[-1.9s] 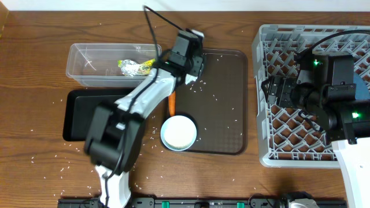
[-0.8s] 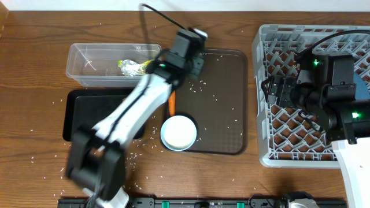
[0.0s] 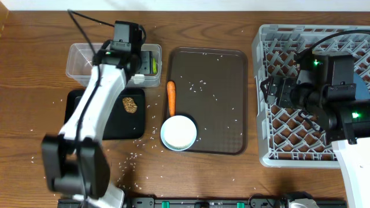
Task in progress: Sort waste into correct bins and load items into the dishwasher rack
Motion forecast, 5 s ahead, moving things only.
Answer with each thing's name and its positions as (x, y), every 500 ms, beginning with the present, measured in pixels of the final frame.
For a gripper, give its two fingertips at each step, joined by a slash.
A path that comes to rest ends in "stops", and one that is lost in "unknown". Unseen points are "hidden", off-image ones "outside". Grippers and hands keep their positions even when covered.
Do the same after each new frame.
orange carrot: (171, 98) (171, 98) (172, 98) (175, 98) (174, 93) (150, 101) (132, 112) (114, 124) (109, 132) stops
robot's left gripper: (129, 62)/(148, 62) (162, 81)/(180, 84) (166, 92)/(181, 93) (173, 97)/(181, 97) (174, 91)/(181, 92) (134, 96)/(141, 95) (106, 123)/(114, 108) (115, 109)/(130, 95) (163, 123)/(181, 129) (184, 129)/(199, 139) (189, 133)/(199, 140)
robot's right gripper: (262, 85)/(291, 88) (262, 87)/(290, 90) (262, 88)/(290, 91) (262, 88)/(290, 91) (262, 88)/(290, 91) (262, 88)/(290, 92) (262, 89)/(289, 93) (256, 85)/(285, 88) (256, 76)/(284, 78) (257, 78)/(285, 82) (262, 77)/(291, 81)

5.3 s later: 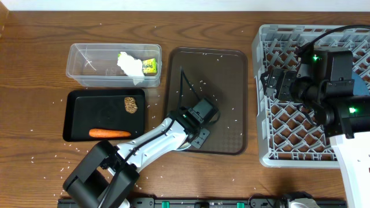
small light blue bowl: (179, 132) (177, 127) (176, 121) (155, 111) (123, 107) (115, 108) (114, 106) (112, 106) (109, 106) (106, 104) (112, 100)
white rice: (179, 134) hidden hidden hidden (118, 113) (110, 120) stops
robot's left gripper: (191, 130)/(198, 135) (193, 125)/(197, 127) (190, 128)/(191, 129) (168, 108)/(169, 108) (134, 95)/(134, 95) (119, 101)/(120, 100) (118, 100)/(118, 100) (117, 102)/(117, 102) (112, 101)/(112, 101) (109, 98)/(109, 97) (110, 97)/(110, 97)

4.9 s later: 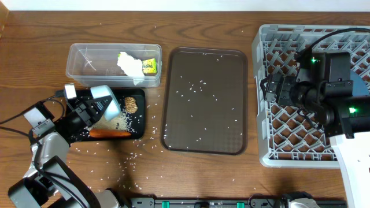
small light blue bowl: (106, 102) (135, 92) (164, 81) (202, 70) (265, 63) (278, 73) (280, 81) (275, 82) (271, 83) stops
robot's left gripper: (110, 97)/(110, 97) (111, 96)/(111, 96) (143, 85)/(143, 85) (213, 67)/(213, 67) (281, 58)/(281, 59) (288, 66)/(288, 66) (279, 71)/(285, 68) (266, 66)/(275, 62) (246, 56)/(258, 51) (220, 54)/(233, 46) (121, 75)/(153, 69)
robot's right gripper: (263, 83)/(293, 88) (263, 83)/(293, 88) (278, 81)/(308, 88) (321, 82)/(351, 101) (319, 87)/(348, 106) (319, 89)/(348, 109) (319, 91)/(348, 111) (321, 91)/(350, 111) (321, 91)/(351, 111) (314, 86)/(344, 102) (288, 84)/(316, 87)

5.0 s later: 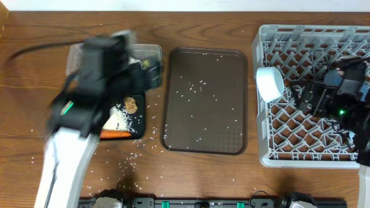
robot's left gripper: (121, 75)/(153, 69) (55, 121)/(96, 109) (53, 121)/(94, 110) (52, 121)/(94, 110) (52, 122)/(94, 110) (52, 122)/(94, 110) (52, 122)/(94, 110) (52, 122)/(94, 110) (49, 110)/(92, 100) (84, 117)/(121, 117) (101, 115)/(133, 117)
robot's right gripper: (288, 84)/(316, 87) (275, 102)/(306, 94) (273, 109)/(302, 108) (264, 135)/(294, 105) (258, 128)/(290, 106) (252, 129)/(282, 114) stops

